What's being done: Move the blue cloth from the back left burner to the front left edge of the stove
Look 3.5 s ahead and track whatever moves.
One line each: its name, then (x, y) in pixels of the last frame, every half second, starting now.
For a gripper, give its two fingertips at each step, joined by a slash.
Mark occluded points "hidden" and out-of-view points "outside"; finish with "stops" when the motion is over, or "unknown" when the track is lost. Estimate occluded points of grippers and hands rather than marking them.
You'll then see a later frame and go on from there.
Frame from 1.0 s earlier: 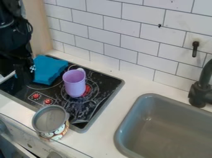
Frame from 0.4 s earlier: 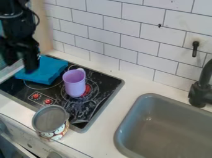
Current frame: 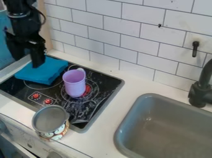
blue folded cloth: (42, 70) (42, 70) (42, 70) (42, 70) (42, 71) (29, 82) (17, 88) (16, 89)
black robot gripper: (18, 60)/(37, 67) (25, 59)/(42, 64) (28, 62)/(45, 66) (30, 65)/(46, 70) (29, 71)/(45, 76) (16, 81)/(31, 87) (4, 84)/(19, 92) (4, 81)/(18, 89)

